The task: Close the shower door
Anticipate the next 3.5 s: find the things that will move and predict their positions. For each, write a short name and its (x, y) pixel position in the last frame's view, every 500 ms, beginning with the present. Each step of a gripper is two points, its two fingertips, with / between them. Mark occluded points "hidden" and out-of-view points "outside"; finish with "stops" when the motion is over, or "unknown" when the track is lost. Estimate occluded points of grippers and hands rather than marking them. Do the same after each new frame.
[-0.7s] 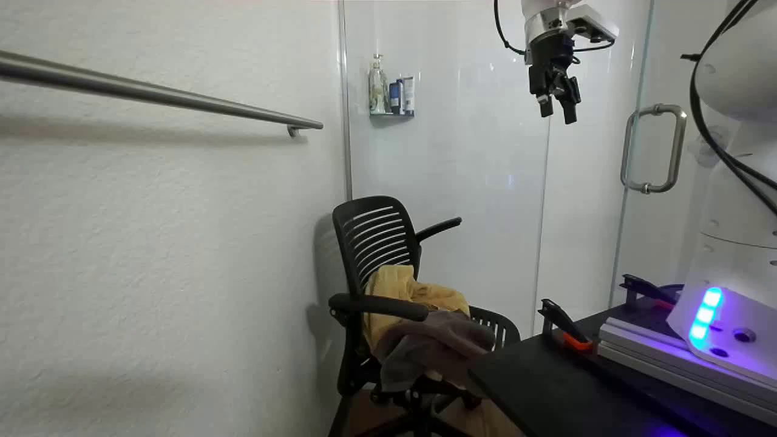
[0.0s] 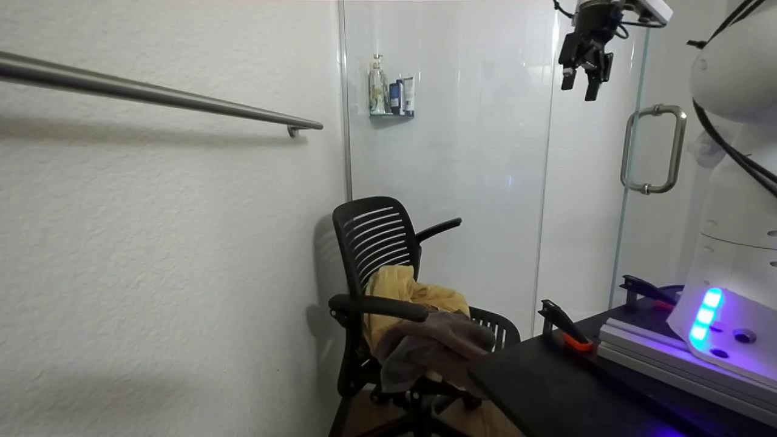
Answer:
glass shower door: (694, 177) (694, 177) (694, 177) (694, 177) (689, 176) (677, 175) (662, 173) (650, 171)
robot gripper: (567, 89)/(590, 100) (606, 62)/(629, 73) (644, 35)/(667, 46) (661, 11)/(689, 18) (633, 22)/(664, 24) (599, 41)/(629, 43) (564, 61)/(595, 64) (570, 60)/(597, 61)

